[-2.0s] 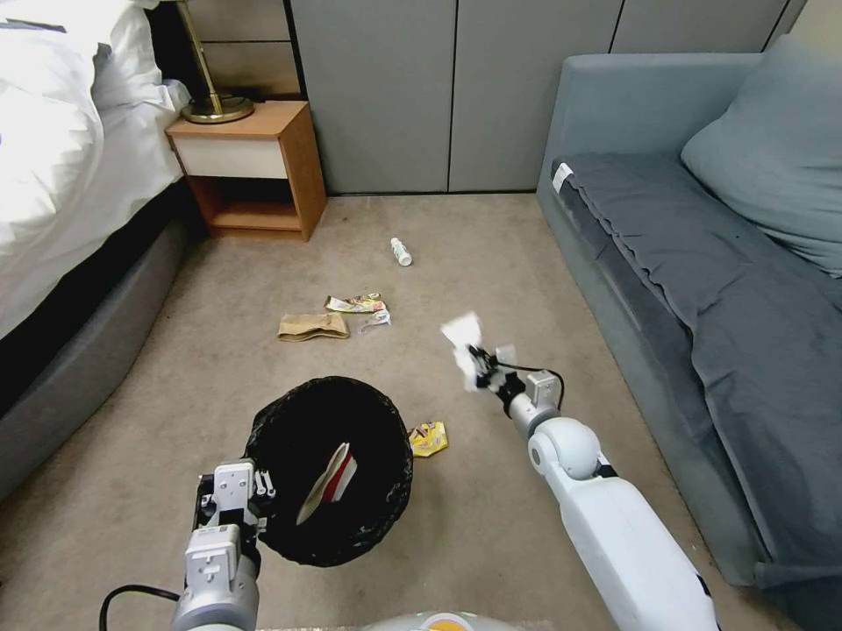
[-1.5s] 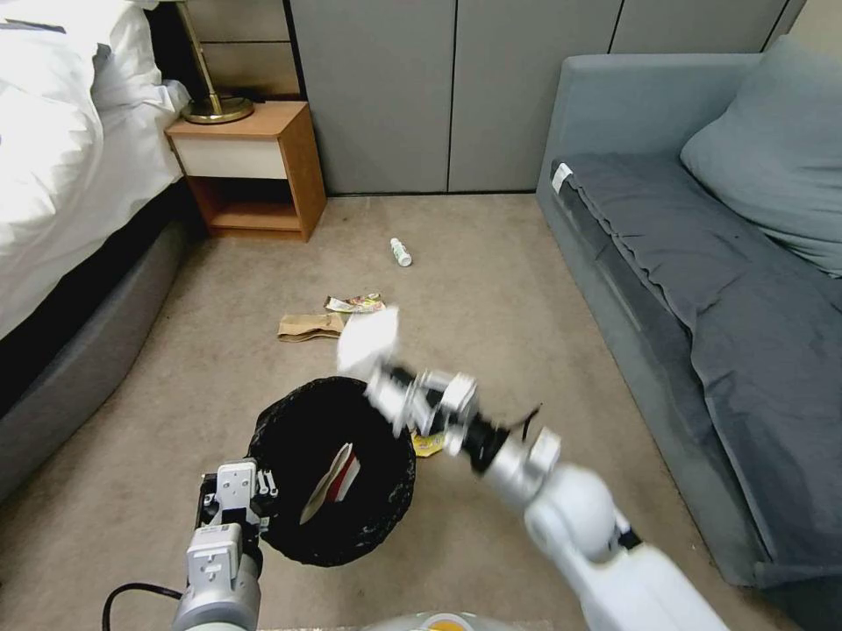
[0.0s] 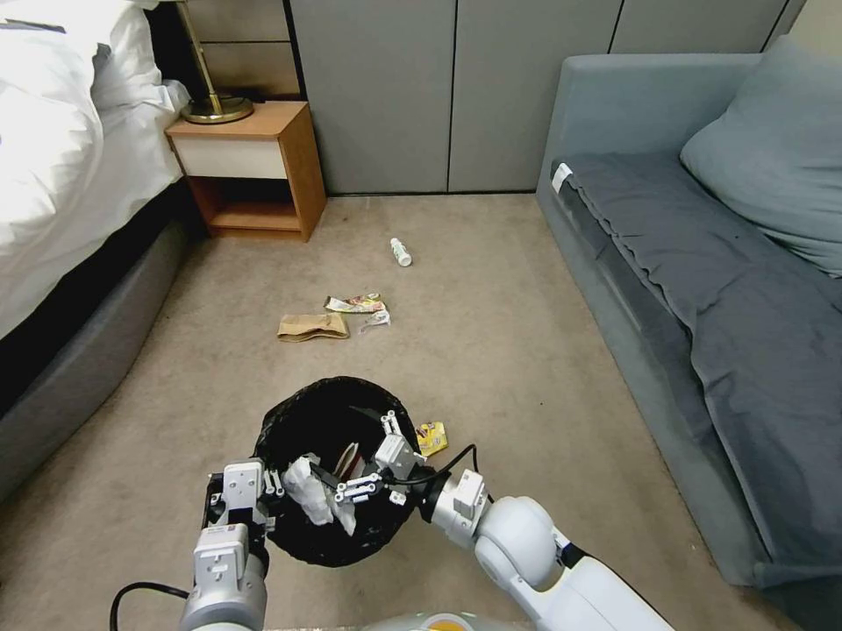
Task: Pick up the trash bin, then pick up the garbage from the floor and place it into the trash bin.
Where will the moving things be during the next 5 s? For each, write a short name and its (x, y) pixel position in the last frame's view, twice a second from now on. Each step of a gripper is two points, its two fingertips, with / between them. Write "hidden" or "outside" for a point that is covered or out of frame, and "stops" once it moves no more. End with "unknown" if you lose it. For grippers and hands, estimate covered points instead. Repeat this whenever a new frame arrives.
crumpled white tissue: (317, 494) (330, 491) (343, 487) (357, 484) (349, 487) (344, 490) (343, 488) stops
yellow snack wrapper: (410, 442) (410, 442) (410, 442) (410, 442) (410, 442) (411, 442) (424, 444) (476, 453) (528, 462) (565, 471) (579, 479)
small clear plastic wrapper: (375, 321) (375, 321) (375, 321) (375, 321) (375, 321) (375, 321) (390, 322) (452, 326) (514, 331) (560, 337) (582, 344)
robot's right gripper: (349, 411)/(310, 465) (390, 404)/(352, 465) (435, 400)/(395, 451) (440, 385)/(398, 429) (430, 369)/(381, 421) (491, 323)/(422, 363) (522, 354)/(454, 381) (524, 361)/(458, 384) (526, 355)/(460, 375) (526, 354)/(460, 376) (542, 344)/(476, 363)

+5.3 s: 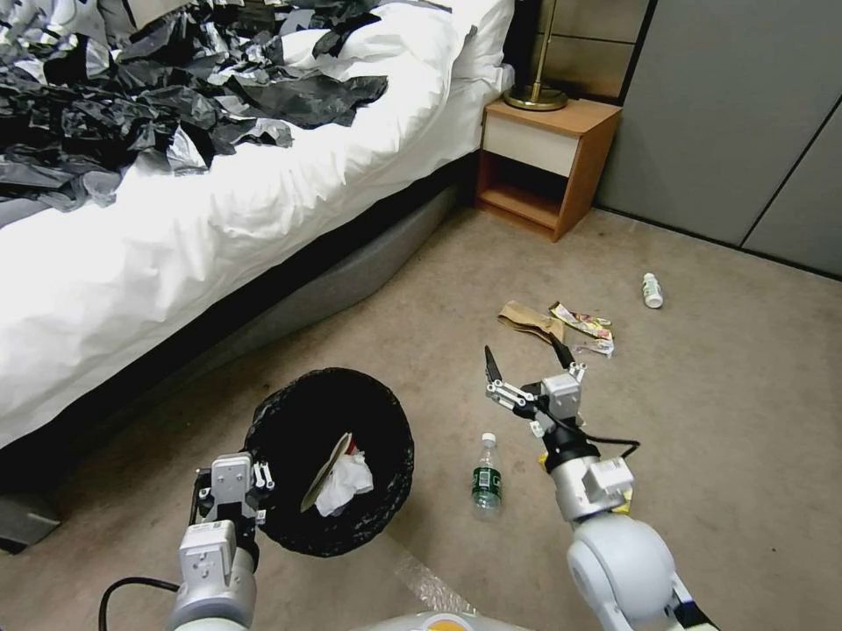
black-lined trash bin: (330, 461) (330, 465) (330, 464) (331, 465) (331, 465) (331, 465) (334, 466) (341, 470) (347, 473) stops
crumpled white tissue: (343, 482) (342, 486) (342, 485) (343, 486) (344, 486) (344, 486) (347, 487) (354, 491) (360, 494) stops
clear plastic bottle with green label: (487, 478) (487, 478) (487, 478) (487, 478) (487, 478) (488, 473) (481, 426) (429, 373) (367, 398) (359, 425) (350, 453)
robot's left gripper: (254, 439)/(254, 439) (254, 441)/(255, 441) (254, 441)/(254, 441) (256, 442)/(256, 442) (256, 442)/(257, 442) (256, 442)/(257, 442) (256, 441)/(257, 441) (269, 446)/(270, 446) stops
robot's right gripper: (550, 336)/(487, 350) (505, 399)/(456, 406) (500, 435)/(456, 442) (513, 463)/(469, 471) (508, 476)/(467, 483) (498, 474)/(479, 477) (492, 454)/(484, 455) (426, 349)/(416, 356) (367, 412)/(357, 423) (363, 433)/(353, 445) (375, 425)/(341, 467)

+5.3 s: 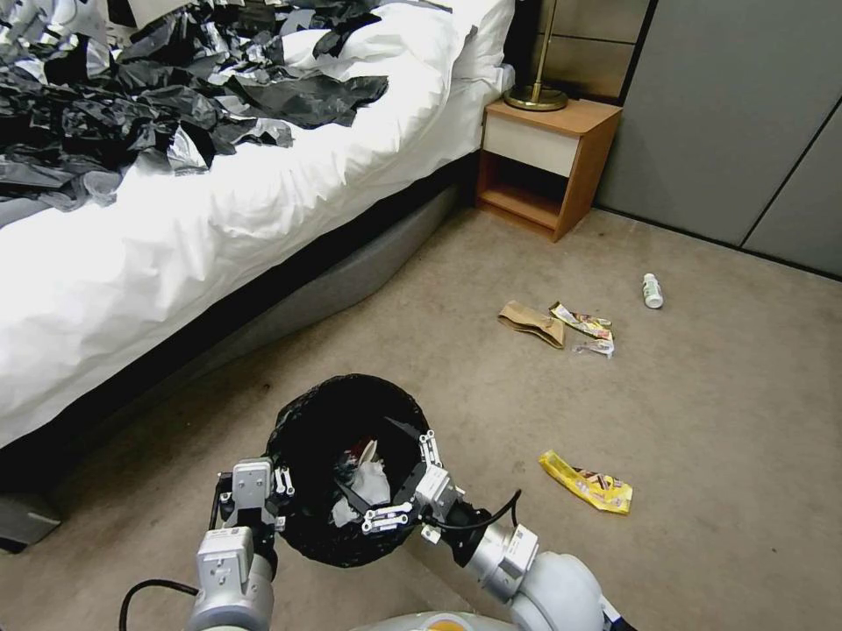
yellow snack wrapper: (588, 484) (588, 484) (588, 484) (588, 484) (588, 484) (588, 484) (589, 481) (589, 479) (590, 477) (591, 476) (580, 468)
robot's right gripper: (385, 422)/(337, 482) (401, 365)/(343, 427) (561, 297)/(483, 325) (604, 380)/(528, 394) (625, 363)/(555, 374) (607, 403)/(558, 426) (591, 461)/(554, 489) (603, 461)/(565, 482) (598, 461)/(567, 475) (579, 468)/(570, 472) (561, 457)/(561, 457)

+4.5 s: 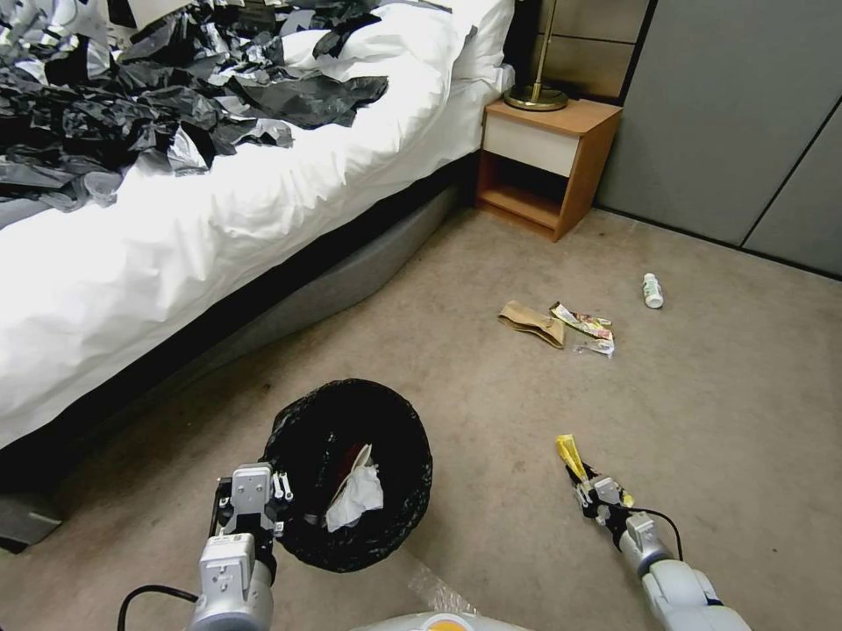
black-lined trash bin: (349, 475) (350, 475) (353, 477) (357, 478) (361, 478) (365, 478) (367, 477) (362, 474) (362, 470) (367, 470) (370, 471)
crumpled white tissue: (355, 496) (357, 496) (360, 497) (364, 500) (366, 500) (368, 501) (369, 502) (365, 499) (366, 494) (371, 492) (373, 495)
yellow snack wrapper: (591, 476) (580, 468) (492, 392) (397, 421) (386, 444) (374, 467) (363, 484) (356, 478) (354, 471) stops
small clear plastic wrapper: (595, 348) (595, 348) (595, 348) (595, 348) (595, 348) (595, 348) (595, 348) (595, 348) (595, 348) (589, 346) (556, 336)
robot's left gripper: (273, 448)/(273, 448) (275, 447)/(276, 447) (279, 450)/(280, 450) (284, 450)/(285, 450) (294, 452)/(294, 452) (294, 450)/(295, 450) (294, 447)/(295, 447) (286, 450)/(287, 450) (292, 441)/(293, 441) stops
robot's right gripper: (579, 468)/(570, 472) (561, 457)/(561, 457) (477, 389)/(477, 389) (377, 424)/(377, 424) (356, 440)/(356, 441) (360, 448)/(341, 471) (378, 444)/(337, 499) (468, 354)/(407, 398) (575, 400)/(503, 413) (600, 396)/(527, 401) (602, 383)/(529, 388)

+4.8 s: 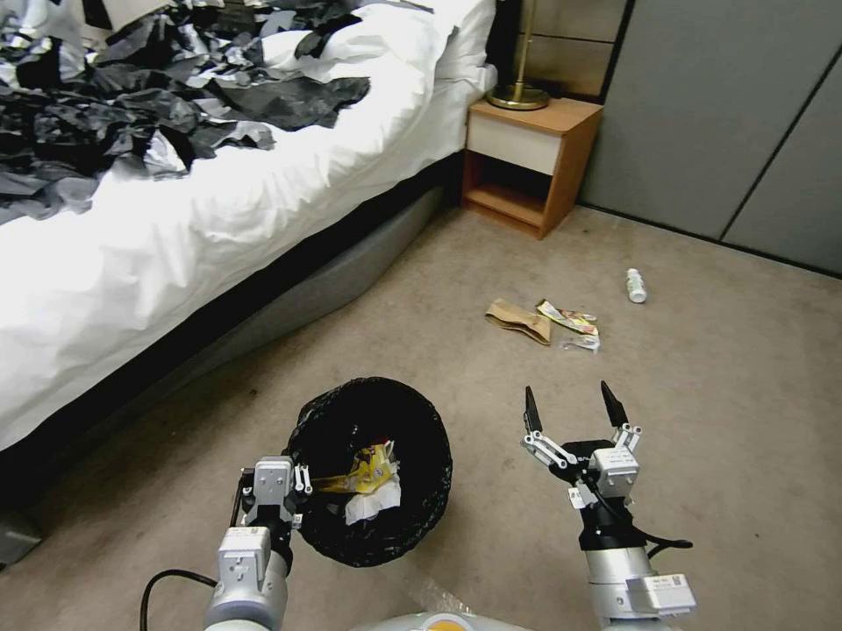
small clear plastic wrapper: (580, 343) (520, 326) (474, 321) (474, 329) (475, 345) (480, 392) (484, 427) (488, 462) (489, 476) stops
robot's right gripper: (602, 386)/(529, 391) (601, 381)/(528, 388) (600, 381)/(527, 388) (598, 380)/(525, 389) (596, 382)/(525, 390) (597, 378)/(525, 387) (599, 374)/(527, 382) (596, 373)/(525, 382) (582, 366)/(513, 384) (527, 386)/(483, 431) (520, 444)/(515, 504)

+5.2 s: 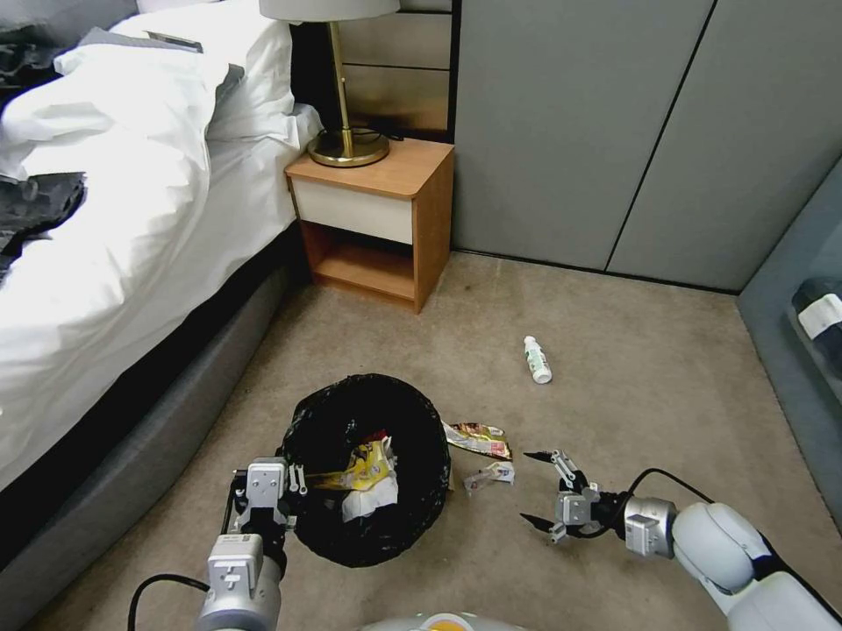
small clear plastic wrapper: (489, 476) (489, 476) (489, 476) (489, 476) (489, 476) (485, 471) (478, 465) (475, 468) (470, 445) (445, 416) (410, 414)
robot's right gripper: (524, 452)/(521, 512) (527, 446)/(522, 501) (517, 422)/(508, 471) (505, 422)/(497, 471) (497, 435)/(488, 483) (506, 436)/(494, 483) (486, 443)/(480, 469) (477, 470)/(477, 470) (476, 461)/(476, 461) (464, 394)/(464, 394) (421, 401)/(421, 401)

